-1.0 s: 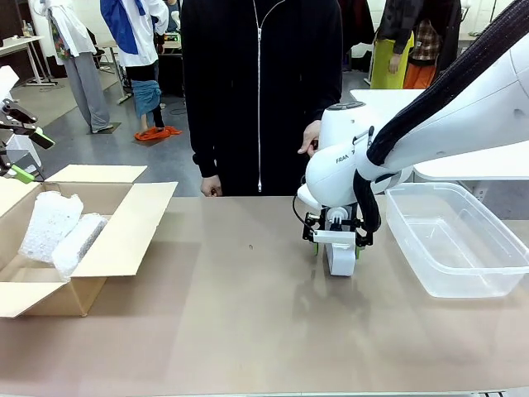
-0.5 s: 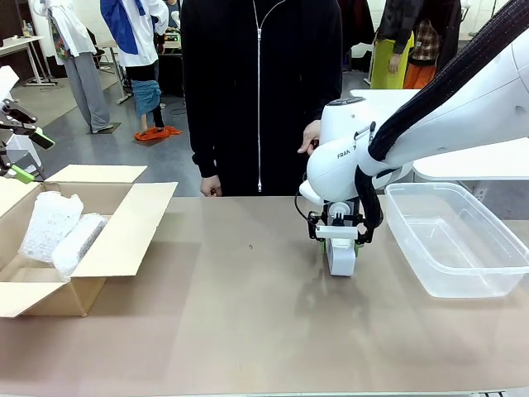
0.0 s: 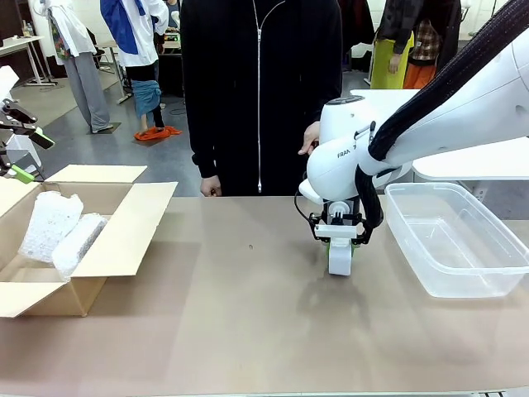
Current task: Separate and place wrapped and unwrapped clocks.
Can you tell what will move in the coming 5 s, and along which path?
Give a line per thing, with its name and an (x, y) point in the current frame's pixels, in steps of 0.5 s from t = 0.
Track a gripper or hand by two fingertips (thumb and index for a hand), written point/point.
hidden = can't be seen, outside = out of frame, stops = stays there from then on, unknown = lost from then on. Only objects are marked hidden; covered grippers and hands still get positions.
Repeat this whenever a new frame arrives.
white digital clock: (340, 253) (356, 233) (372, 213) (387, 193) (409, 178) (423, 172) (422, 171) (421, 170) (421, 170) (422, 171) (426, 177)
hand on the right: (299, 154)/(311, 155) (302, 169)/(312, 170) (306, 184)/(313, 185) (307, 194)/(313, 194) stops
robot's right gripper: (338, 254)/(340, 254) (337, 238)/(352, 241) (363, 221)/(366, 222) (376, 193)/(388, 198) (402, 178)/(405, 181) (413, 173)/(416, 176) (408, 169)/(415, 177) (408, 169)/(415, 177) (408, 169)/(415, 177) (408, 169)/(415, 177) (416, 175)/(415, 181)

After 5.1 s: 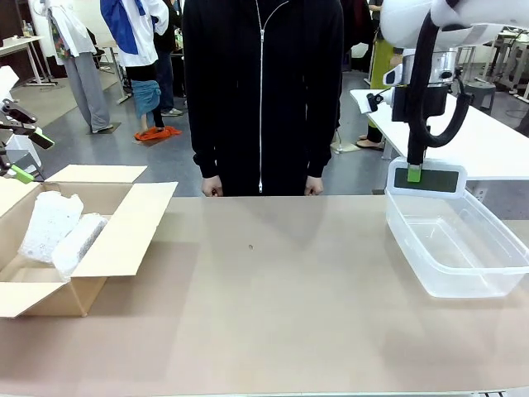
white digital clock: (427, 178) (437, 184) (448, 190) (455, 198) (450, 216) (444, 229) (435, 238) stops
robot's right gripper: (418, 176)/(415, 181) (431, 172)/(420, 174) (441, 176)/(426, 178) (455, 195)/(439, 197) (450, 211)/(433, 213) (446, 226)/(426, 229) (449, 220)/(421, 225) (453, 208)/(422, 214) (463, 180)/(430, 186) (469, 169)/(435, 173) (468, 169)/(435, 173)

